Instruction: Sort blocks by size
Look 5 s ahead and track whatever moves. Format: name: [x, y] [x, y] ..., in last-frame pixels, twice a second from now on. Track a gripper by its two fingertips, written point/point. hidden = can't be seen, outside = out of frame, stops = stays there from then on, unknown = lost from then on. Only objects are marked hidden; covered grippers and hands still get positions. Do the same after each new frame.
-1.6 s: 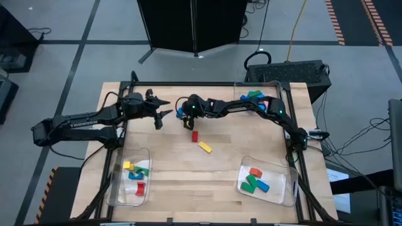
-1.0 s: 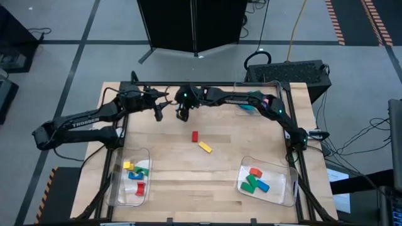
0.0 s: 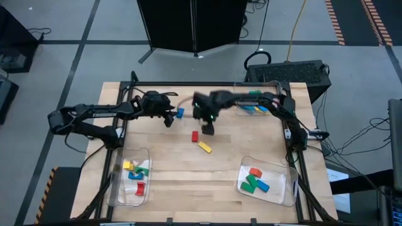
robot's left gripper: [175, 108]/[178, 113] [175, 107]/[178, 112] [178, 105]/[180, 111] [175, 111]/[177, 118] [181, 122]/[181, 129] [181, 123]/[181, 131] [181, 124]/[181, 132] [183, 137]/[181, 144] [185, 137]/[183, 144] [191, 136]/[188, 143] [191, 136]/[188, 143]
robot's right gripper: [202, 130]/[203, 121] [203, 144]/[206, 134] [202, 147]/[206, 138] [204, 148]/[207, 137] [196, 148]/[199, 138] [197, 139]/[199, 132] [201, 133]/[202, 130] [197, 138]/[197, 136] [197, 138]/[197, 136] [205, 133]/[205, 130] [203, 135]/[203, 133]

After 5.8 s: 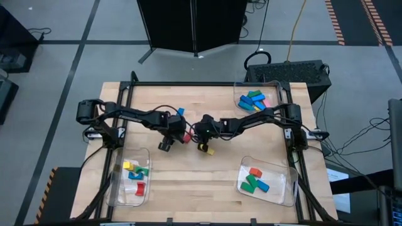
red rectangular block: [188, 137] [188, 137] [187, 137] [188, 136] [188, 135] [188, 136] [190, 137] [196, 138] [202, 139] [206, 140] [207, 139]
robot's left gripper: [177, 135]/[174, 141] [176, 138]/[177, 144] [179, 142]/[182, 147] [181, 137]/[187, 145] [184, 137]/[191, 144] [184, 137]/[187, 141] [186, 137]/[189, 141] [193, 141]/[195, 145] [199, 139]/[200, 143] [204, 140]/[205, 143] [204, 140]/[204, 144]
robot's right gripper: [194, 136]/[194, 134] [198, 130]/[198, 128] [213, 125]/[213, 123] [212, 125]/[213, 123] [211, 125]/[212, 123] [211, 125]/[212, 123] [209, 130]/[209, 127] [211, 141]/[211, 139] [209, 142]/[208, 137] [206, 142]/[205, 136] [205, 139]/[205, 138]

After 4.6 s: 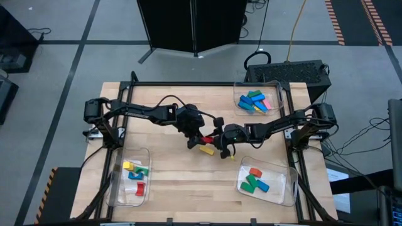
red rectangular block: [207, 140] [207, 139] [206, 136] [210, 132] [228, 135] [245, 148] [253, 169] [254, 180] [257, 184] stops
robot's left gripper: [204, 140]/[205, 143] [203, 139]/[204, 143] [199, 132]/[200, 137] [194, 125]/[195, 131] [189, 115]/[190, 123] [190, 116]/[191, 124] [189, 119]/[190, 127] [188, 120]/[189, 128] [189, 119]/[190, 128] [189, 120]/[190, 128] [182, 105]/[186, 112]
robot's right gripper: [206, 141]/[205, 137] [205, 139]/[205, 137] [205, 136]/[205, 135] [211, 132]/[211, 131] [229, 136]/[229, 135] [246, 151]/[246, 150] [257, 174]/[257, 174] [259, 185]/[259, 184] [263, 188]/[265, 183] [264, 181]/[265, 176] [251, 161]/[253, 156]

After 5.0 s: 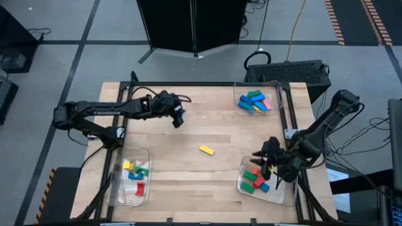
blue rectangular block: [180, 113] hidden hidden hidden hidden hidden hidden hidden [198, 130] [203, 137] [203, 142]
robot's left gripper: [182, 105]/[186, 112] [175, 101]/[182, 105] [173, 109]/[180, 112] [172, 110]/[183, 115] [174, 114]/[185, 118] [177, 114]/[182, 117] [179, 115]/[182, 118] [185, 121]/[188, 124] [195, 131]/[197, 135] [201, 137]/[201, 142] [201, 141]/[200, 146]
robot's right gripper: [251, 161]/[253, 156] [243, 141]/[245, 136] [243, 140]/[246, 135] [243, 140]/[246, 135] [243, 140]/[246, 135] [243, 140]/[246, 135] [241, 143]/[244, 137] [240, 145]/[242, 139] [227, 145]/[228, 139] [216, 145]/[217, 138] [209, 145]/[209, 138]

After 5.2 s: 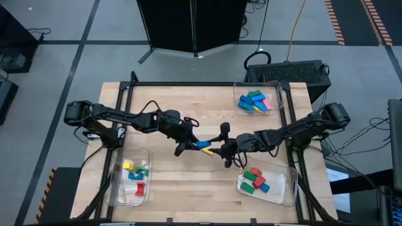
blue rectangular block: [203, 144] [204, 144] [204, 143] [206, 140] [222, 140] [235, 146] [241, 157] [246, 166] [251, 176] [252, 179] [252, 181]
robot's left gripper: [200, 144]/[199, 149] [201, 144]/[200, 149] [201, 144]/[200, 149] [202, 137]/[201, 144] [200, 122]/[202, 130] [199, 118]/[202, 126] [195, 121]/[197, 129] [195, 125]/[197, 134] [199, 133]/[199, 143] [200, 133]/[200, 143] [200, 137]/[199, 147]
robot's right gripper: [208, 148]/[207, 141] [207, 146]/[207, 141] [207, 145]/[207, 144] [209, 139]/[209, 139] [225, 140]/[225, 139] [240, 145]/[240, 145] [245, 156]/[245, 155] [252, 165]/[252, 164] [256, 179]/[256, 178] [253, 182]/[253, 180] [253, 183]/[253, 179]

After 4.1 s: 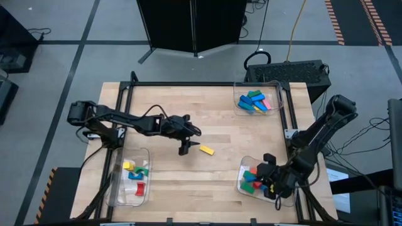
robot's left gripper: [200, 134]/[200, 143] [200, 133]/[200, 143] [201, 137]/[200, 147] [204, 142]/[202, 151] [206, 144]/[204, 154] [205, 147]/[204, 152] [206, 148]/[205, 151] [208, 146]/[207, 150] [208, 145]/[207, 149] [207, 145]/[207, 149] [208, 148]/[207, 152]
robot's right gripper: [255, 180]/[255, 179] [253, 182]/[253, 180] [253, 183]/[254, 179] [253, 178]/[253, 173] [248, 170]/[249, 165] [247, 166]/[248, 161] [239, 153]/[241, 148] [228, 146]/[230, 141] [220, 146]/[221, 141] [218, 146]/[219, 141] [215, 150]/[216, 145]

